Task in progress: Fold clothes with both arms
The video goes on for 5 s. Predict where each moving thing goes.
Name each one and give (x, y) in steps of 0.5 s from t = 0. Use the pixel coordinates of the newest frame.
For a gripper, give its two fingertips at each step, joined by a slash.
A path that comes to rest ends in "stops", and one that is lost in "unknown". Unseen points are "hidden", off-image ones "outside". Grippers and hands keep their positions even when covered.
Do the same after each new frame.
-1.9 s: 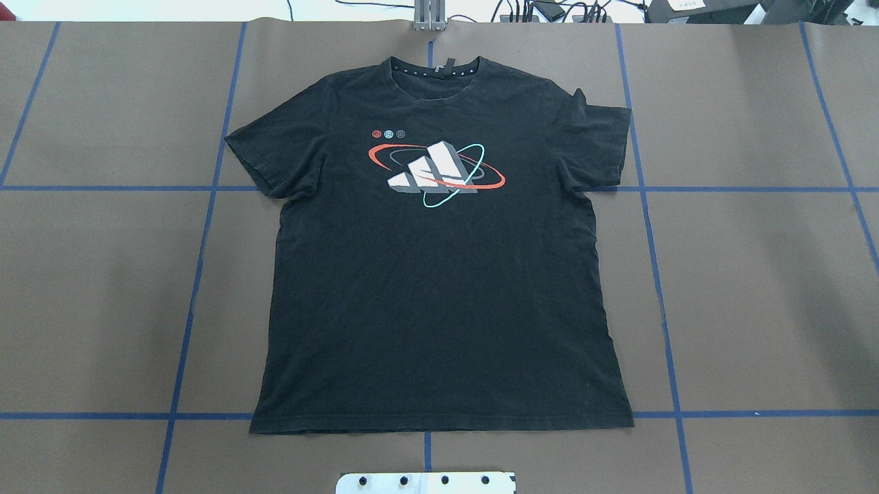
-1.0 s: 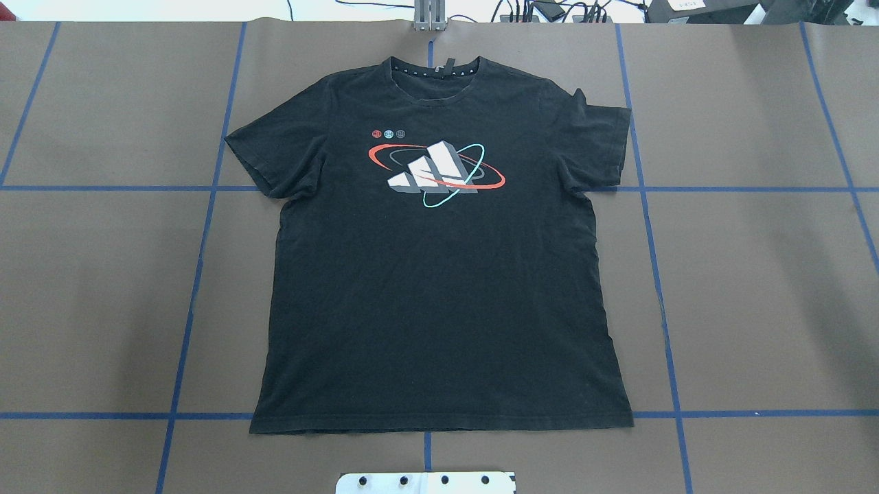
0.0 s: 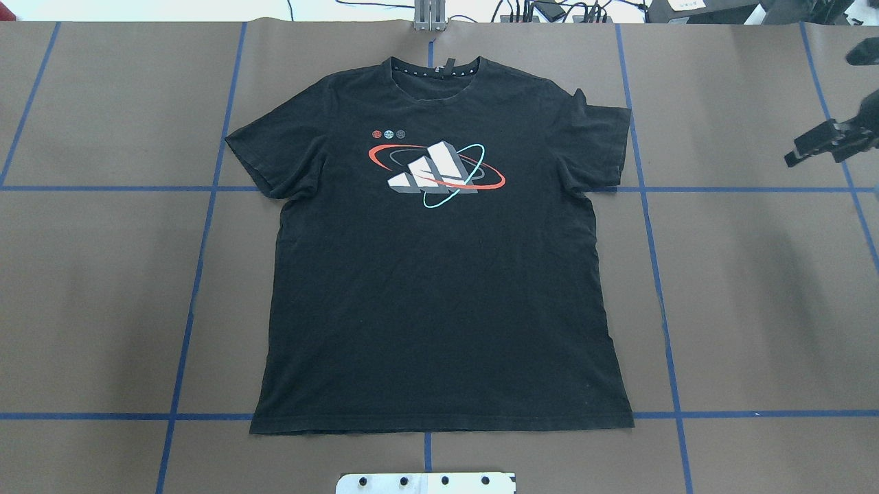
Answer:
robot's right gripper: (791, 163)/(835, 159) (680, 114)/(723, 117) (631, 88)/(663, 91) (613, 98)/(636, 98) (612, 104)/(633, 104) (615, 106)/(634, 107) (617, 108)/(635, 108) (617, 109)/(633, 109) (619, 111)/(631, 112) (625, 112)/(625, 112) (642, 111)/(642, 111)

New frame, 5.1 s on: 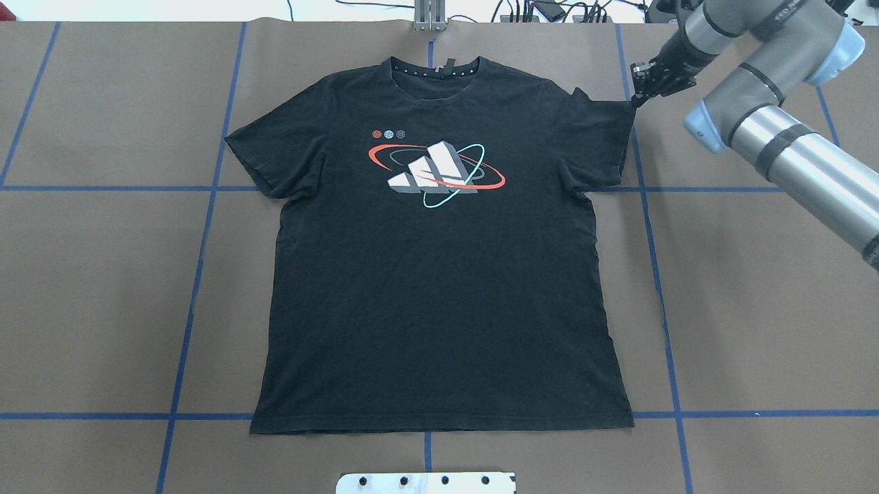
robot's left gripper: outside outside outside outside outside outside outside (98, 69)/(138, 81) (172, 98)/(208, 110) (193, 117)/(228, 122) (214, 136)/(239, 137)
robot's right gripper: (645, 114)/(645, 114) (645, 121)/(645, 121) (557, 113)/(557, 113) (490, 129)/(490, 129) (484, 135)/(487, 136) (473, 121)/(511, 135) (518, 151)/(562, 168) (554, 176)/(598, 192) (566, 183)/(610, 199) stops

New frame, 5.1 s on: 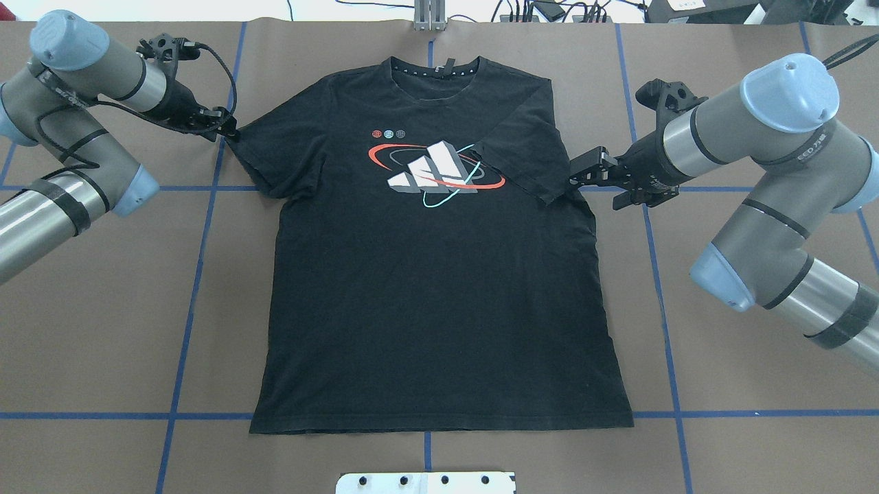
robot's left gripper: (216, 137)/(238, 138) (227, 139)/(232, 140) (238, 120)/(238, 120) (306, 96)/(306, 96) (351, 99)/(351, 99) (353, 111)/(378, 105) (326, 145)/(366, 128) (271, 215)/(312, 200) (259, 242)/(305, 226) stops
robot's right gripper: (567, 189)/(611, 204) (565, 188)/(609, 204) (562, 190)/(606, 205) (563, 194)/(607, 209) (561, 200)/(605, 214) (558, 199)/(602, 214) (543, 215)/(587, 235) (588, 293)/(632, 322) (599, 361)/(643, 394) (606, 411)/(650, 439) (611, 414)/(648, 437)

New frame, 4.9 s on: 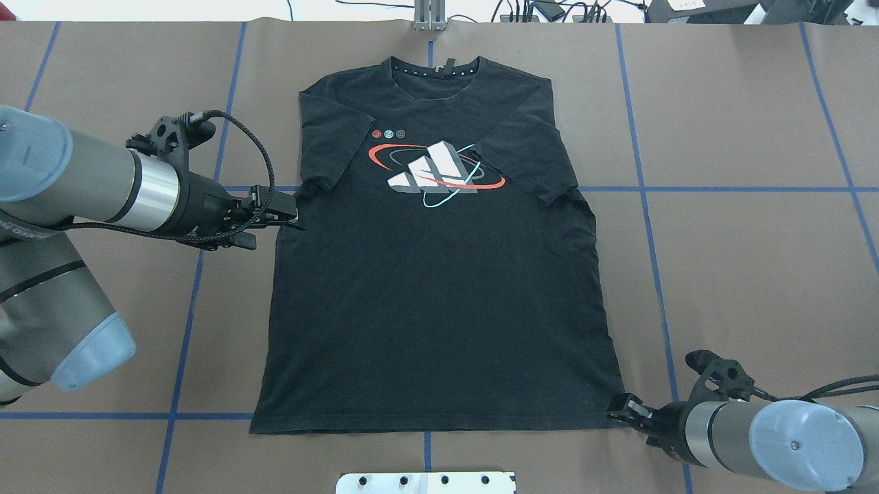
black printed T-shirt: (437, 255) (437, 255) (437, 255) (437, 255) (437, 255) (437, 255) (438, 255) (442, 261) (450, 269) stops
robot's left gripper: (257, 242)/(303, 226) (256, 243)/(302, 227) (253, 244)/(300, 228) (250, 243)/(297, 227) (250, 240)/(296, 224) (253, 238)/(299, 221) (267, 298)/(315, 283) (236, 374)/(284, 358) (240, 413)/(280, 396) (253, 437)/(285, 423) (252, 442)/(281, 430)
robot's right gripper: (611, 414)/(648, 437) (613, 415)/(644, 435) (614, 416)/(640, 434) (615, 417)/(640, 433) (623, 422)/(632, 428) (627, 427)/(628, 427) (631, 431)/(631, 432) (647, 440)/(648, 440) (654, 447)/(654, 447) stops

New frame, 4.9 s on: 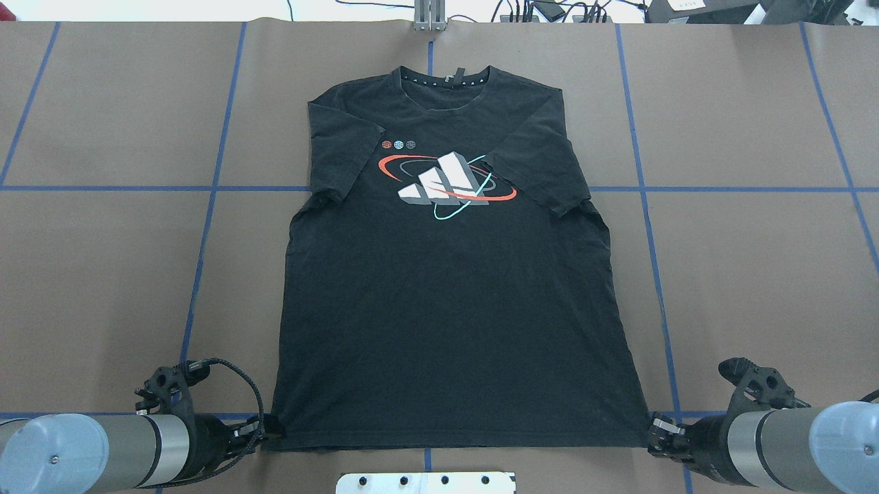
black printed T-shirt: (450, 269) (450, 269) (450, 268) (449, 255) (448, 242) (446, 221) (442, 191) (440, 183) (440, 177) stops
robot's left gripper: (252, 442)/(282, 430) (256, 442)/(279, 432) (268, 437)/(268, 437) (272, 438)/(273, 438) (278, 353)/(278, 353) (276, 256)/(277, 256) (265, 196)/(265, 196) (263, 165)/(264, 165) (263, 148)/(263, 147) (272, 131)/(272, 131) (271, 132)/(275, 130)
robot's right gripper: (653, 447)/(653, 448) (653, 448)/(653, 448) (653, 448)/(653, 448) (652, 446)/(652, 446) (630, 389)/(631, 389) (608, 288)/(608, 288) (610, 186)/(611, 187) (608, 125)/(609, 125) (603, 112)/(604, 113) (594, 110)/(594, 110) (586, 107)/(587, 107)

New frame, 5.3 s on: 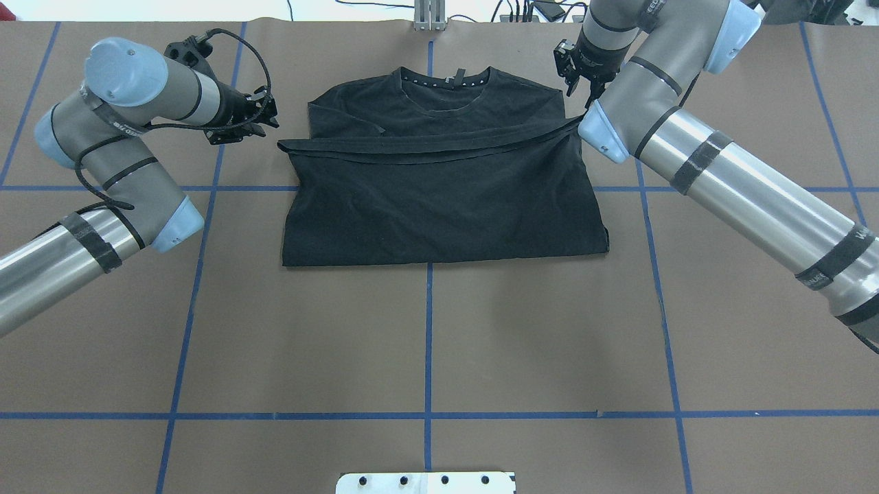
robot's left gripper: (265, 132)/(275, 125) (262, 118)/(274, 110) (262, 116)/(275, 107) (262, 116)/(275, 107) (262, 117)/(275, 107) (262, 117)/(276, 108) (261, 118)/(274, 109) stops
robot's right gripper: (573, 97)/(585, 105) (573, 122)/(597, 144) (575, 196)/(599, 222) (578, 220)/(602, 245) (579, 225)/(603, 250) (585, 238)/(611, 263) (581, 244)/(607, 268) (582, 243)/(607, 266) (586, 244)/(602, 259) (594, 249)/(594, 249) (616, 255)/(616, 255)

